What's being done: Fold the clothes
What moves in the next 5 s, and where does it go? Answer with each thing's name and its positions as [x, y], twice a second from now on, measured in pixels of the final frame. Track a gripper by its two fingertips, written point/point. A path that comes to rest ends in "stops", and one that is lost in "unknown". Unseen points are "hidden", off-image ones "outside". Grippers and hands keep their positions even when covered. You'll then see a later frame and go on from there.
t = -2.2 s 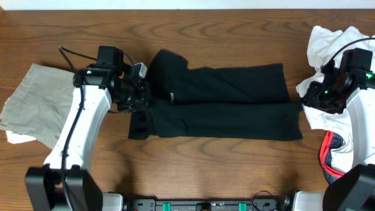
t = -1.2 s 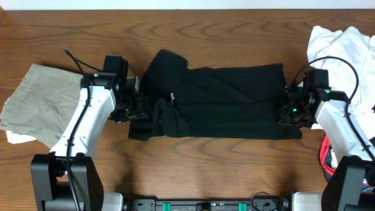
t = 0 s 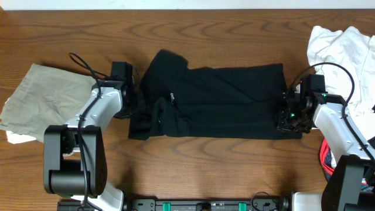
black t-shirt: [213, 101] [199, 100] [199, 100] [199, 100] [199, 100] [199, 100] [200, 101] stops
robot's left gripper: [137, 111]/[137, 111] [114, 103]/[117, 102] [113, 112]/[127, 107] [143, 122]/[158, 119] [147, 129]/[161, 126] [158, 123]/[159, 123] [154, 102]/[155, 102] [150, 108]/[150, 108] [150, 109]/[150, 109] [145, 107]/[145, 107] [144, 107]/[145, 107]
robot's right gripper: [277, 126]/[279, 126] [277, 126]/[279, 126] [277, 125]/[279, 126] [277, 125]/[279, 126] [277, 125]/[279, 126] [277, 125]/[279, 126] [276, 122]/[280, 123] [265, 101]/[272, 102] [267, 102]/[273, 103] [263, 113]/[270, 115] [264, 115]/[271, 117]

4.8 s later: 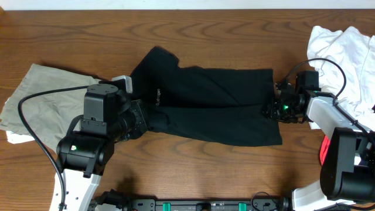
black t-shirt: [202, 101] [202, 101] [202, 101] [202, 101] [202, 101] [202, 101] [202, 101] [200, 87] [206, 89] [191, 116] [192, 133]
robot's left gripper: [144, 107]/[145, 107] [144, 107]/[145, 107] [144, 107]/[145, 107] [144, 107]/[145, 107] [144, 107]/[145, 107] [144, 107]/[145, 107] [144, 107]/[145, 107] [140, 94]/[140, 94] [107, 69]/[107, 69] [39, 78]/[40, 78] [25, 101]/[26, 101]
robot's right gripper: [263, 113]/[270, 115] [265, 117]/[272, 119] [268, 122]/[276, 124] [266, 126]/[271, 127] [267, 126]/[270, 126] [268, 126]/[271, 126] [269, 123]/[269, 123] [295, 74]/[295, 74] [338, 68]/[338, 68] [368, 60]/[368, 60] outside

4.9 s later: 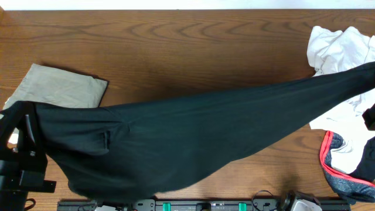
black t-shirt: [178, 135] [248, 127] [318, 120] [314, 120] stops
robot's left gripper: [25, 101]/[26, 101] [29, 90]/[30, 90] [87, 71]/[88, 71] [158, 66]/[168, 67] [215, 72]/[224, 74] [256, 98]/[267, 103] [272, 129]/[283, 132] [288, 132]/[298, 134] [286, 129]/[299, 131] [288, 125]/[297, 125] [304, 121]/[305, 121]

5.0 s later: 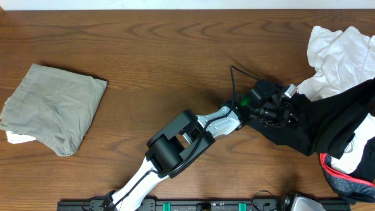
black t-shirt: [314, 120] [314, 120] [314, 120] [311, 119] [281, 107] [242, 96] [231, 113] [207, 125] [210, 116] [213, 107] [217, 99]
robot's left gripper: [304, 121]/[305, 121] [291, 131]/[298, 131] [298, 131]/[299, 131] [289, 121]/[289, 121] [223, 58]/[223, 58] [157, 59]/[157, 59] [125, 71]/[125, 71] [129, 75]/[130, 75] [127, 72]/[128, 72] [94, 51]/[95, 51] [93, 47]/[94, 47]
robot's right gripper: outside outside outside outside outside [371, 77]/[371, 77] outside outside outside outside outside

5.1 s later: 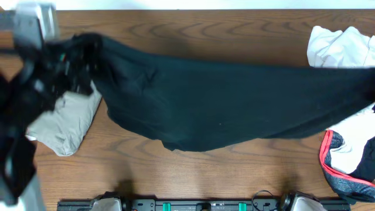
black t-shirt: [218, 97] [223, 67] [223, 5] [222, 68] [222, 80] [223, 84] [223, 84] [223, 86] [224, 88] [225, 94] [225, 94]
robot's left gripper: [96, 35]/[97, 35] outside outside [141, 51]/[142, 51] [148, 85]/[148, 85] [156, 83]/[156, 83] [160, 84]/[161, 84] [174, 83]/[174, 83] [168, 101]/[171, 102] [164, 115]/[172, 116] [141, 77]/[152, 77]
robot's right gripper: outside [330, 14]/[330, 14] outside [336, 69]/[336, 69] [324, 107]/[324, 107] [320, 103]/[320, 103] [318, 97]/[318, 97] [318, 94]/[318, 94] [315, 112]/[322, 114] [315, 112]/[319, 113] [292, 97]/[294, 97]

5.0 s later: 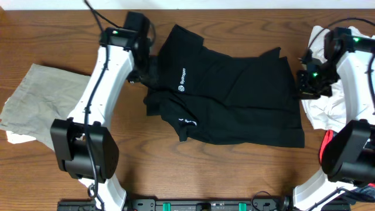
black t-shirt: [225, 94] [225, 94] [225, 94] [225, 94] [225, 94] [225, 94] [225, 94] [225, 94] [225, 94] [222, 94] [211, 91]
robot's left gripper: [141, 77]/[152, 77] [139, 82]/[151, 81] [140, 86]/[152, 84] [138, 65]/[138, 65] [121, 63]/[130, 60] [136, 79]/[146, 75] [146, 80]/[155, 76] [152, 84]/[157, 82] [148, 88]/[158, 83] [139, 90]/[149, 85] [131, 75]/[132, 75]
robot's right gripper: [292, 97]/[294, 97] [281, 110]/[282, 110] stops

